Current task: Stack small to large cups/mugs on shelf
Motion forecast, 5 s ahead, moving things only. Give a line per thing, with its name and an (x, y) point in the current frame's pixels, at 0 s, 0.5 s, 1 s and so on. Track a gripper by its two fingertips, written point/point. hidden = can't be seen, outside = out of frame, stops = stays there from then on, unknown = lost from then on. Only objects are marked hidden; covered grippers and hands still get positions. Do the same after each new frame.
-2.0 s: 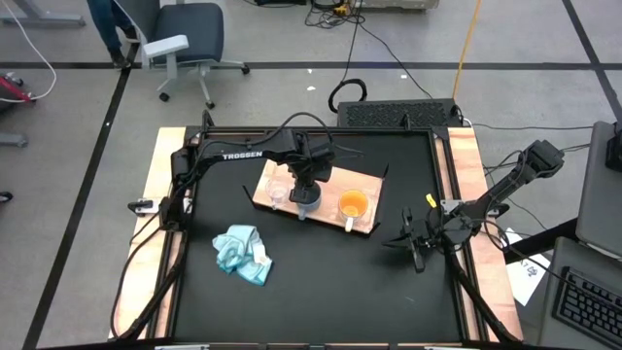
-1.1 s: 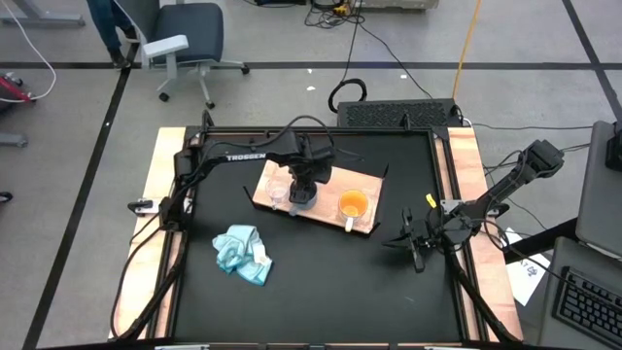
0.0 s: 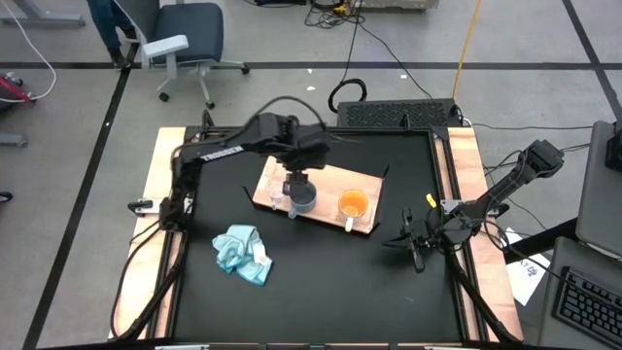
left gripper: (291, 192)/(294, 187) (271, 203)/(272, 200) (251, 215)/(250, 213) (242, 227)/(240, 225) (245, 232)/(244, 230) (243, 227)/(242, 226) (241, 228)/(240, 227) (239, 225)/(238, 223) (239, 225)/(238, 223) (239, 226)/(238, 224) (245, 230)/(244, 228)
right gripper: (382, 243)/(382, 245) (384, 245)/(384, 247) (386, 248)/(386, 249) (387, 249)/(388, 251) (387, 248)/(388, 250) (389, 245)/(389, 247) (382, 234)/(382, 236) (378, 247)/(379, 249) (375, 246)/(376, 248) (361, 257)/(361, 259) (357, 257)/(357, 259)

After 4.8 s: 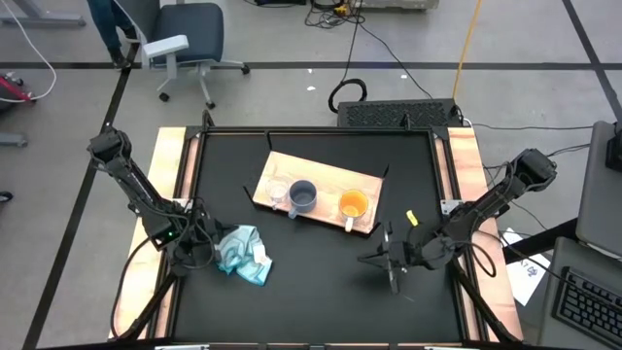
left gripper: (240, 227)/(239, 225) (252, 235)/(252, 233) (275, 233)/(274, 231) (280, 227)/(279, 225) (285, 221)/(284, 219) (289, 215)/(288, 213) (290, 214)/(289, 212) (291, 214)/(290, 212) (295, 217)/(294, 215) (298, 220)/(297, 218) (289, 224)/(288, 222)

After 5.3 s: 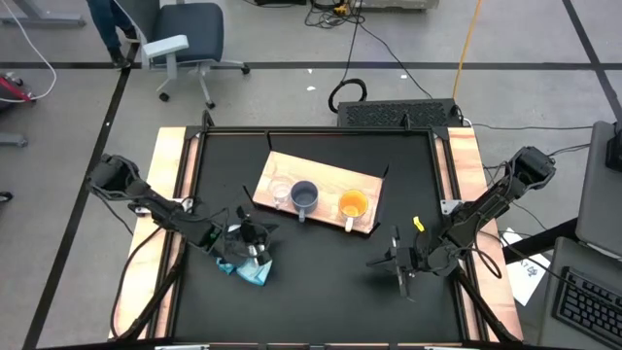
left gripper: (279, 227)/(278, 225) (256, 216)/(255, 214) (236, 211)/(235, 209) (231, 211)/(230, 209) (230, 203)/(229, 202) (229, 196)/(227, 194) (229, 190)/(227, 188) (231, 185)/(229, 183) (252, 204)/(252, 202) (256, 208)/(256, 206) (249, 211)/(249, 209)
right gripper: (365, 263)/(366, 265) (367, 261)/(367, 263) (373, 250)/(373, 252) (381, 243)/(381, 245) (388, 236)/(388, 238) (395, 229)/(395, 231) (395, 228)/(395, 230) (390, 231)/(390, 233) stops

